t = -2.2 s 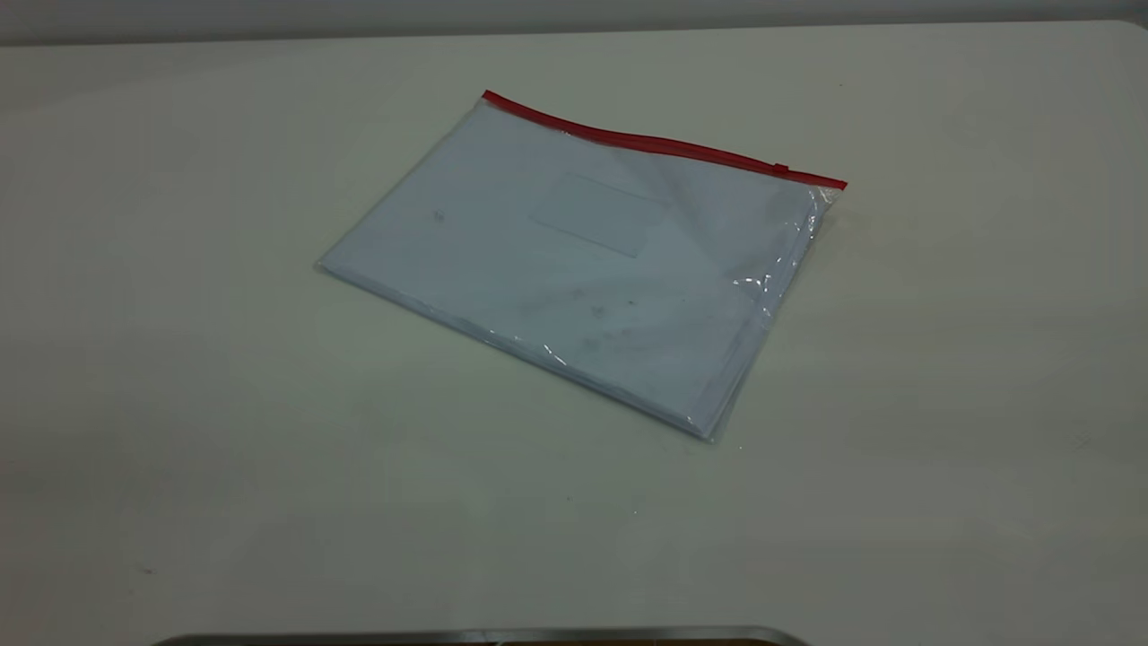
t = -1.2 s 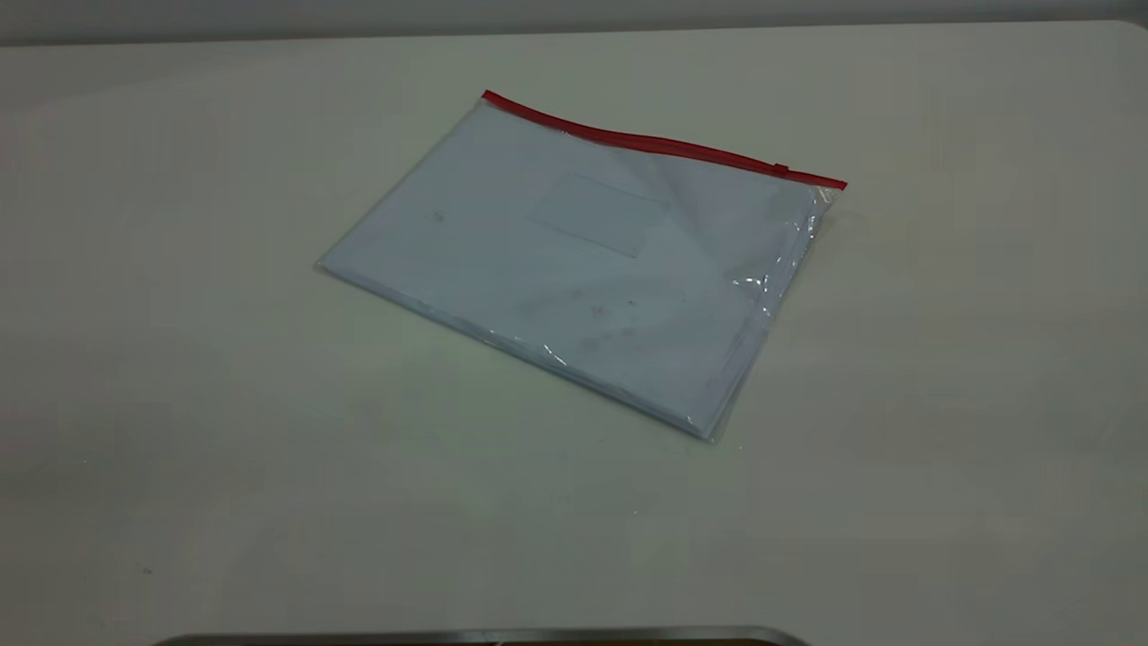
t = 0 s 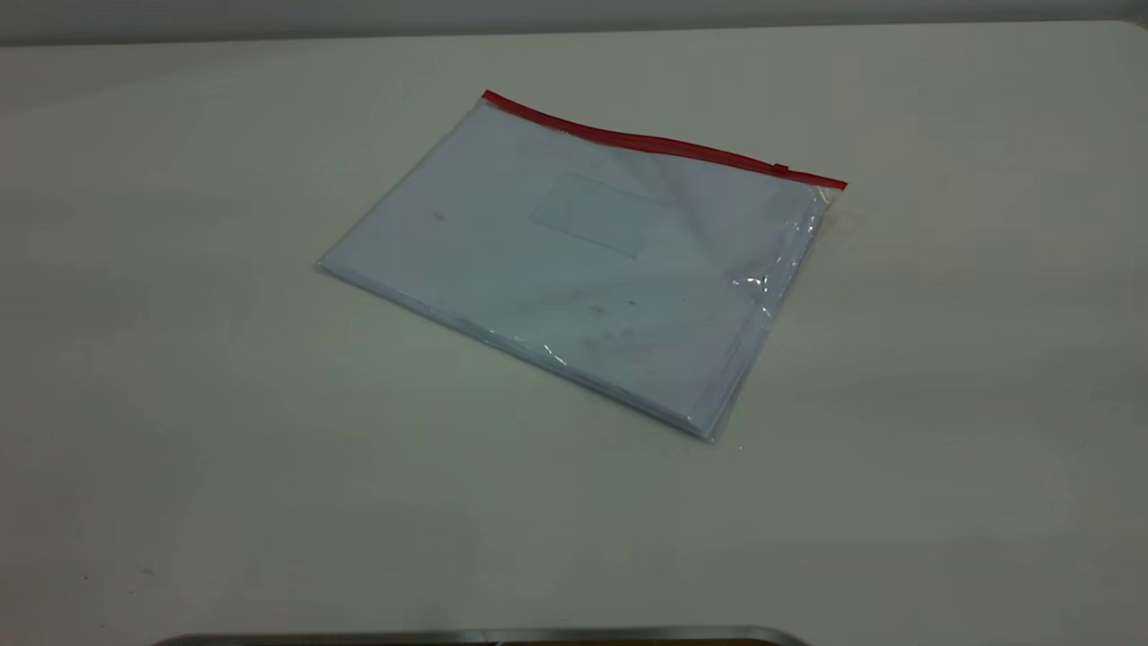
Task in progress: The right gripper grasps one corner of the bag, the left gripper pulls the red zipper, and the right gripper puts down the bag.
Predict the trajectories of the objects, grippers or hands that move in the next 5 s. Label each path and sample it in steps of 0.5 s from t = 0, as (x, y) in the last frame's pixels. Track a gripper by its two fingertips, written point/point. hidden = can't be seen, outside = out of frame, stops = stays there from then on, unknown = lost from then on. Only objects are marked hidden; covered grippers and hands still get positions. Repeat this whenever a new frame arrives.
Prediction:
clear plastic bag with red zipper: (588, 257) (588, 257) (588, 257) (588, 257) (588, 257) (584, 252) (545, 264) (453, 316) (361, 373) (356, 372) (350, 372)
robot's left gripper: outside outside outside outside outside outside outside (315, 46)/(348, 87) (433, 93)/(455, 140) (462, 109)/(481, 151) (473, 126)/(478, 140)
robot's right gripper: outside outside (948, 123)/(1004, 134) (841, 186)/(881, 195) (804, 201)/(836, 205) (772, 203)/(796, 205) (715, 171)/(716, 170) (579, 233)/(579, 232) (504, 213)/(505, 212) (491, 209)/(491, 208) (490, 210)/(490, 208)

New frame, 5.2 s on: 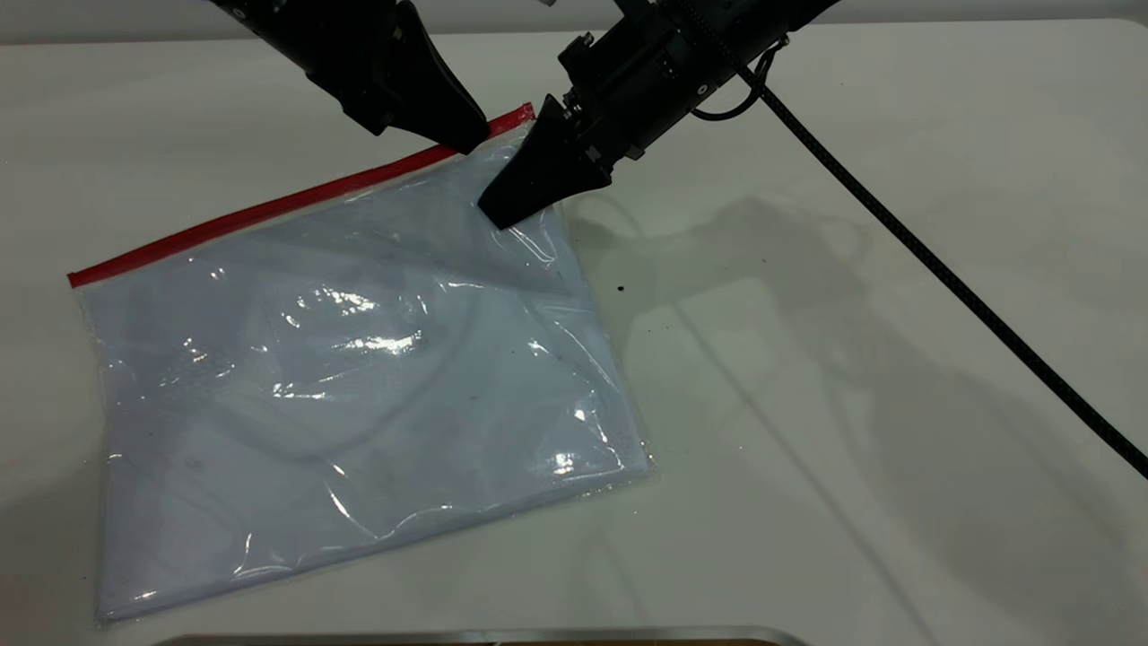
clear plastic bag with red zipper: (348, 371) (479, 300) (610, 228) (624, 231) (624, 273) stops
robot's left gripper: (475, 132)/(477, 136) (466, 125)/(468, 129) (363, 163)/(365, 166) (359, 162)/(363, 169) (286, 13)/(340, 37) outside outside outside outside outside outside
robot's right gripper: (491, 210)/(491, 208) (584, 120)/(584, 120) (735, 51)/(736, 51) (744, 58)/(756, 59) outside outside outside outside outside outside outside

